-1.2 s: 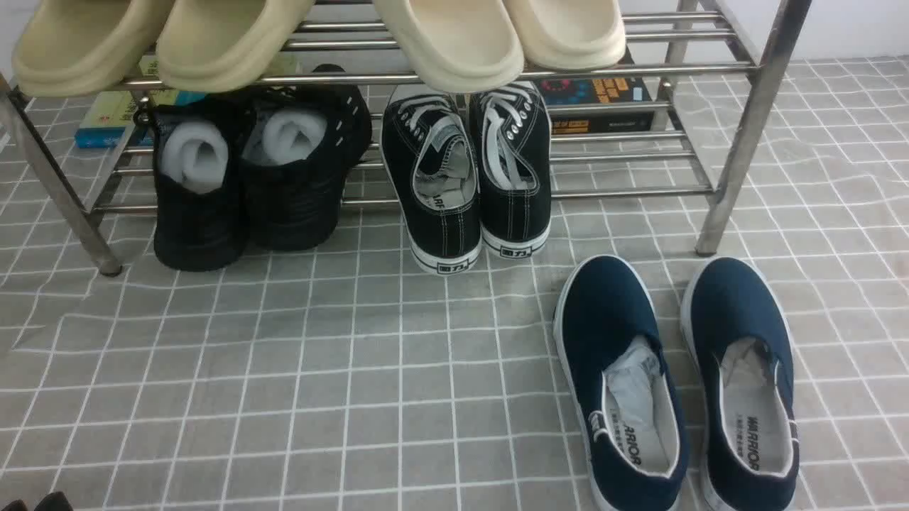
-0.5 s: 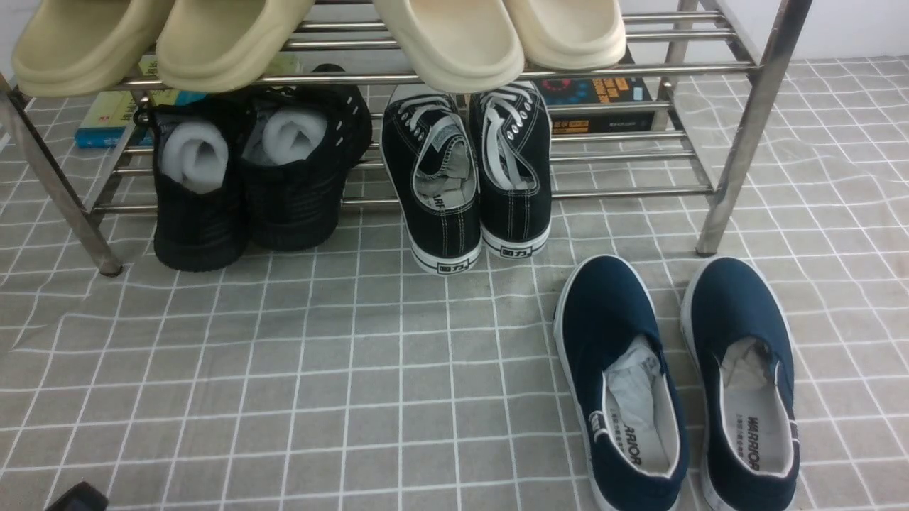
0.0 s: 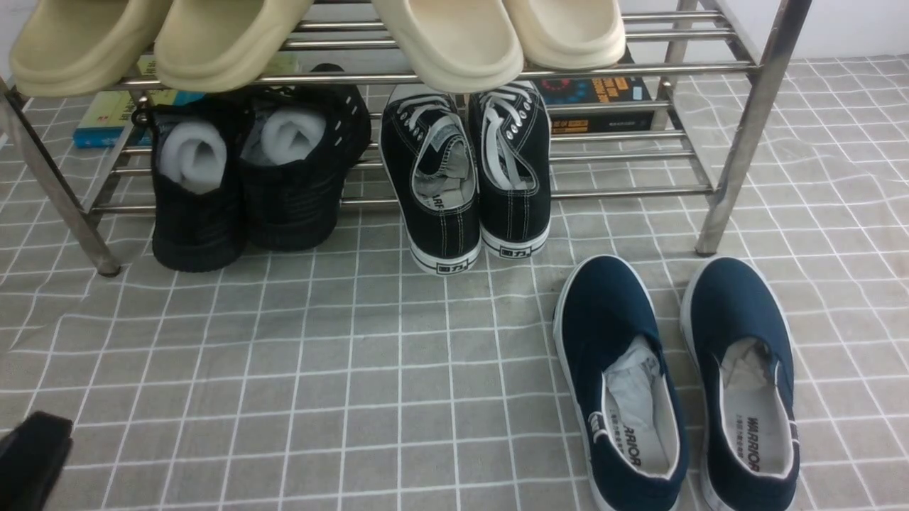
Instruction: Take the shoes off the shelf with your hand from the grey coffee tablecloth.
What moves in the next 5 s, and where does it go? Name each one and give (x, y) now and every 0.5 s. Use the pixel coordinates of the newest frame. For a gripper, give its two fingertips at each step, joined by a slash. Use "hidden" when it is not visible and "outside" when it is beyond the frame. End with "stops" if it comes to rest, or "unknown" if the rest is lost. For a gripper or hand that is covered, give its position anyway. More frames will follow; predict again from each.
black knit sneaker: (202, 175) (202, 175) (202, 175) (183, 200) (165, 226) (156, 281) (157, 328) (156, 332) (146, 358) (135, 385) (135, 385)
robot's left gripper: (52, 442)/(51, 427) (66, 295)/(74, 291) (115, 223)/(156, 192) (134, 195)/(171, 163) (151, 227)/(155, 224) (88, 345)/(92, 343) (81, 409)/(96, 400) (56, 393)/(110, 366) (62, 426)/(63, 425) (18, 440)/(76, 419) (160, 182)/(215, 141)

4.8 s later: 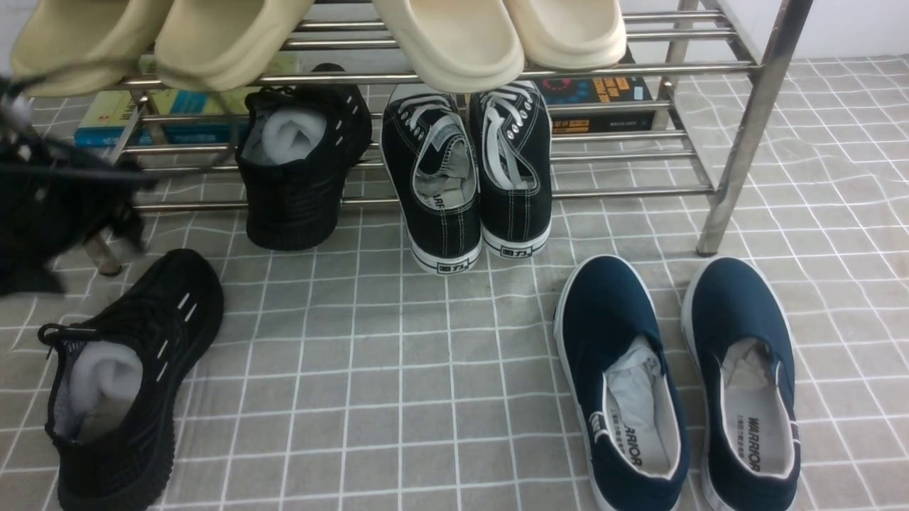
black knit sneaker: (303, 158) (303, 158) (301, 173) (278, 231) (257, 376) (259, 390) stops
robot's left gripper: (63, 285)/(137, 248) (205, 184)/(247, 144) (242, 193)/(249, 185) (219, 260)/(222, 258) (187, 400)/(190, 398) (155, 420)/(187, 396) (64, 505)/(71, 504) outside outside outside outside

